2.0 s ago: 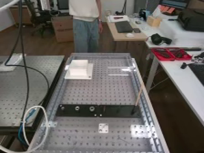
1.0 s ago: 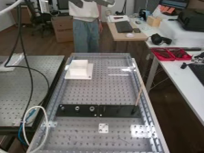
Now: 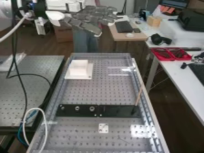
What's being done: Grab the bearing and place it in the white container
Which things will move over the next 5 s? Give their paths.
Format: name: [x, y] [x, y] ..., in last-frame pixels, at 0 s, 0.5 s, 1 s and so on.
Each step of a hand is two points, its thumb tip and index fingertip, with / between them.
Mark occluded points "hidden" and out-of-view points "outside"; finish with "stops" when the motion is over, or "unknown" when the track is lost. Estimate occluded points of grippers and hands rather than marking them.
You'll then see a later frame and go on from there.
five-fingered robot hand: [94, 17]/[116, 10] [90, 33]/[112, 27] [87, 48]/[105, 45] [85, 64]/[97, 63] [85, 78]/[93, 79] [88, 90]/[96, 91] [90, 101]/[97, 103] [91, 105]/[97, 106] [91, 105]/[97, 107] [91, 107]/[97, 109] [91, 108]/[97, 109]
human hand in black glove on the left: outside outside outside outside [88, 11]/[91, 13] [89, 16]/[93, 18] [90, 21]/[93, 23] [90, 22]/[94, 23] [90, 22]/[93, 24] stops

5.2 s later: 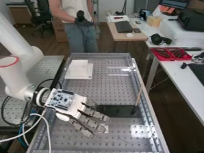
five-fingered robot hand: [91, 108]/[96, 108] [91, 108]/[96, 109] [91, 108]/[96, 108] [92, 104]/[99, 105] [92, 102]/[99, 104] [92, 106]/[98, 107] [91, 109]/[97, 110] [91, 108]/[97, 109] stops

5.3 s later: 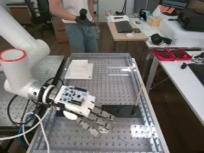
five-fingered robot hand: [91, 108]/[98, 108] [91, 106]/[98, 107] [91, 105]/[98, 106] [91, 104]/[98, 105] [91, 105]/[97, 106] [91, 107]/[97, 107] [91, 108]/[97, 108] [91, 107]/[97, 107] [92, 103]/[98, 104] [92, 91]/[98, 92] [89, 72]/[94, 72]
human hand in black glove on the left: [92, 23]/[95, 25] [91, 23]/[95, 25] [91, 22]/[94, 24] [91, 22]/[94, 24] [91, 22]/[94, 24] [91, 23]/[94, 25] [91, 23]/[94, 25] [91, 24]/[95, 26] [92, 20]/[95, 22] [91, 13]/[94, 14] [87, 7]/[90, 8]

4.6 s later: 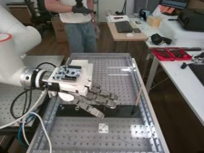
five-fingered robot hand: [92, 89]/[98, 89] [88, 68]/[93, 68] [83, 52]/[88, 51] [79, 51]/[84, 51] [75, 57]/[80, 57] [76, 63]/[82, 61] [75, 62]/[85, 59] [76, 57]/[87, 52] [83, 38]/[96, 33] [92, 26]/[111, 19] [100, 26]/[124, 18]
human hand in black glove on the left: [90, 11]/[94, 12] [86, 6]/[89, 7] [82, 3]/[85, 4] [80, 6]/[83, 7] [80, 9]/[84, 10] [81, 10]/[84, 12] [80, 10]/[84, 12] outside outside outside outside
bare human hand on the right: [96, 31]/[97, 35] [92, 30]/[93, 32] [89, 28]/[90, 30] [89, 27]/[90, 30] [89, 27]/[90, 30] [90, 28]/[91, 31] [91, 28]/[93, 31] [95, 27]/[97, 30] [112, 26]/[117, 26] [117, 27]/[122, 27] outside

